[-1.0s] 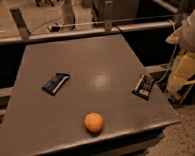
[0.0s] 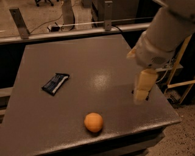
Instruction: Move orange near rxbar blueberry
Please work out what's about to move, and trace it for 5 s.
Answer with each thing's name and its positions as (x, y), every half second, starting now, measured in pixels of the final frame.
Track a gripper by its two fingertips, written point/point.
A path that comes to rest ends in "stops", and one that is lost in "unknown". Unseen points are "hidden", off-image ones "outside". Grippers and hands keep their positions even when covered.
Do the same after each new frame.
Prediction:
orange: (94, 122) (94, 122) (94, 122) (94, 122) (94, 122) (92, 119) (90, 116) (89, 106) (86, 82) (82, 68) (82, 72)
robot gripper with yellow fingers: (138, 103)/(127, 57) (120, 119)/(104, 70) (109, 130)/(87, 81) (106, 137)/(81, 90) (105, 140)/(80, 95) (99, 133)/(86, 108) (96, 128)/(87, 111) (94, 118)/(86, 101) (91, 94)/(84, 77) (86, 79)/(82, 63) (84, 83)/(81, 67)

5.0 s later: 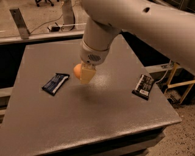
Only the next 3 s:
orange: (82, 72) (76, 80) (64, 78) (65, 82) (65, 84) stops
robot gripper with yellow fingers: (84, 83)/(81, 67) (77, 91)/(76, 75) (65, 90)/(65, 74) (66, 94)/(66, 78) (64, 103)/(67, 69) (67, 101)/(71, 61) (77, 88)/(82, 48)

